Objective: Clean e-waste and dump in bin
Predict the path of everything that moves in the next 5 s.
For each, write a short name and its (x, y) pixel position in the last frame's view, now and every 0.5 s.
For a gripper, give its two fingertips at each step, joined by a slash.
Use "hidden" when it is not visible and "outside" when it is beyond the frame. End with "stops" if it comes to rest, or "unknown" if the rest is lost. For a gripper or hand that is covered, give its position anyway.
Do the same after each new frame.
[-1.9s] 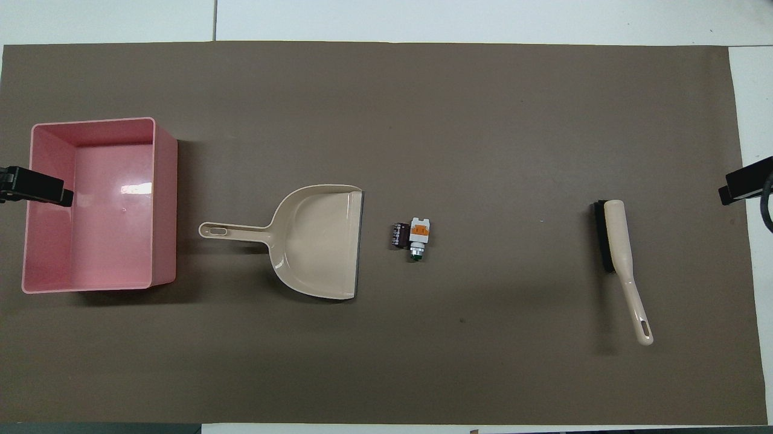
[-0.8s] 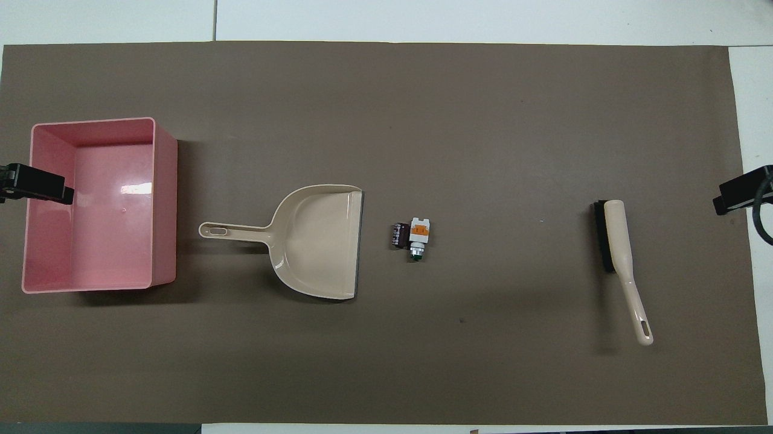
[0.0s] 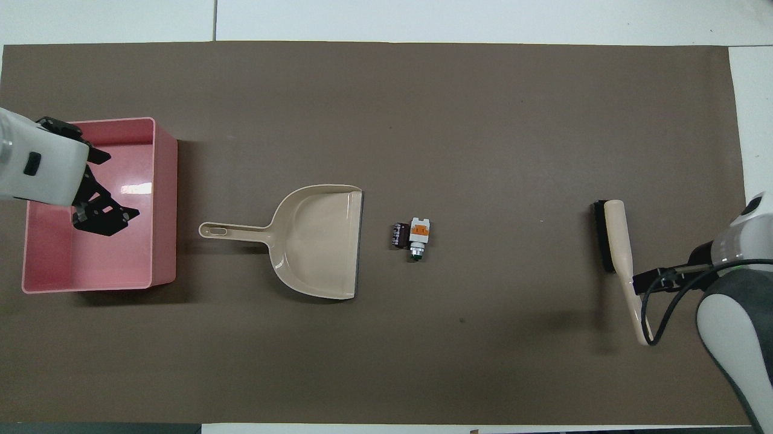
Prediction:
beige dustpan: (302, 240) (302, 240) (302, 240) (302, 240) (302, 239) (304, 230) (305, 232) (320, 236) stops
beige hand brush: (621, 263) (621, 263) (621, 263) (621, 263) (622, 264) (589, 247) (530, 252) (491, 258) (475, 255) (461, 254) (444, 256)
robot's left gripper: (126, 210)/(99, 158) (204, 223)/(196, 173) (231, 237)/(228, 193) (251, 252)/(249, 209) (255, 243)/(252, 219) (259, 240)/(258, 224) (253, 236)/(253, 220) (269, 238)/(270, 222) stops
robot's right gripper: (694, 284)/(641, 289) (657, 299)/(611, 303) (653, 303)/(618, 304) (648, 305)/(621, 307) (640, 308)/(628, 308) (618, 289)/(605, 292) (551, 299)/(538, 302) (510, 307)/(497, 309) (494, 299)/(482, 301) (477, 299)/(465, 301) (464, 303)/(452, 304)

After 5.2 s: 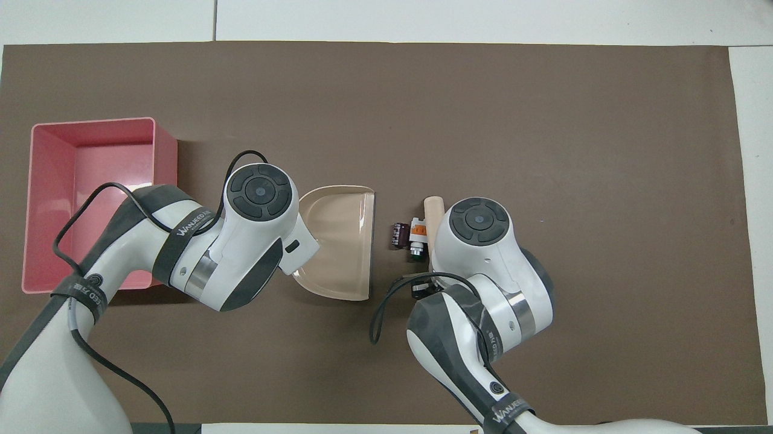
beige dustpan: (321, 241) (321, 241) (321, 241) (321, 241) (321, 241) (321, 241) (318, 237) (307, 225) (257, 211) (176, 196) (78, 191)
beige hand brush: (437, 257) (417, 254) (396, 254) (377, 256) (365, 256) (378, 253) (459, 235) (569, 225) (622, 234) (631, 246) (628, 251)
dark cylindrical capacitor: (400, 235) (381, 236) (363, 236) (336, 237) (333, 237) (332, 237) (331, 232) (325, 220) (277, 207) (200, 192) (90, 187)
white and orange push-button switch: (418, 237) (399, 236) (379, 237) (358, 239) (349, 239) (348, 238) (347, 235) (341, 221) (295, 208) (219, 192) (122, 187)
robot's left gripper: (266, 241)/(267, 225) (266, 241)/(267, 225) (266, 242)/(267, 226) (266, 242)/(267, 226) (265, 243)/(267, 227) (264, 243)/(266, 227) (265, 238)/(266, 223) (256, 228)/(257, 212) (200, 214)/(201, 197) (126, 201)/(128, 183) outside
robot's right gripper: (449, 303)/(437, 304) (427, 301)/(415, 302) (401, 303)/(389, 302) (380, 305)/(368, 304) (365, 307)/(352, 305) (378, 307)/(365, 306) (472, 284)/(458, 284) (589, 271)/(575, 271) (660, 275)/(647, 276) (654, 293)/(641, 294) (649, 293)/(637, 294)

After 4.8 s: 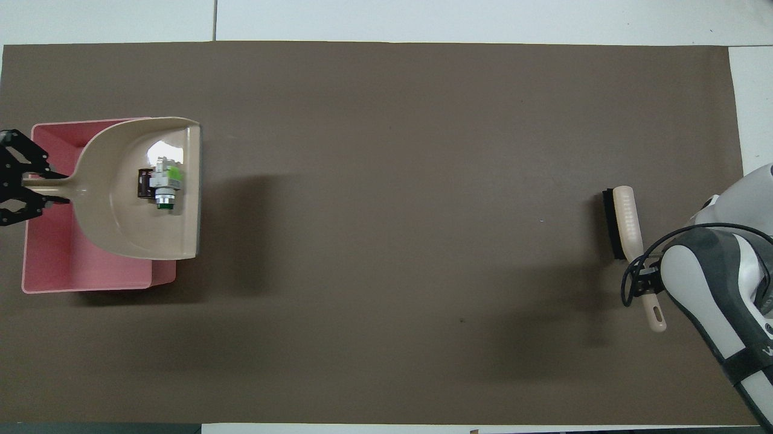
beige dustpan: (121, 188) (26, 194) (29, 208) (25, 206) (66, 206) (206, 222) (271, 230) (277, 229) stops
dark cylindrical capacitor: (146, 183) (20, 193) (50, 209) (107, 222) (149, 233) (153, 234) hidden hidden hidden hidden (153, 234)
white and orange push-button switch: (167, 183) (68, 193) (75, 207) (115, 203) (144, 200) (144, 200) hidden hidden hidden hidden (144, 200)
robot's left gripper: (55, 197)/(56, 177) outside outside outside outside (147, 213)/(153, 196) (222, 227)/(225, 211) (232, 228)/(233, 212) (232, 229)/(233, 213) (217, 241)/(212, 198) (151, 236)/(120, 200)
robot's right gripper: (652, 293)/(639, 294) (648, 294)/(635, 295) (650, 297)/(634, 298) (676, 284)/(629, 286) (714, 235)/(659, 240) outside/(724, 215) outside/(724, 197) outside/(720, 199) stops

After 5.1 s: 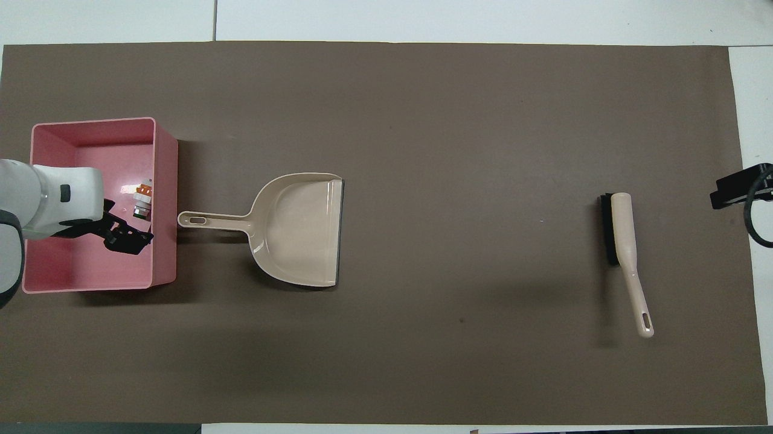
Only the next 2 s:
robot's left gripper: (145, 235)/(110, 203) (89, 213)/(36, 197) (31, 198)/outside (35, 200)/outside (34, 196)/outside

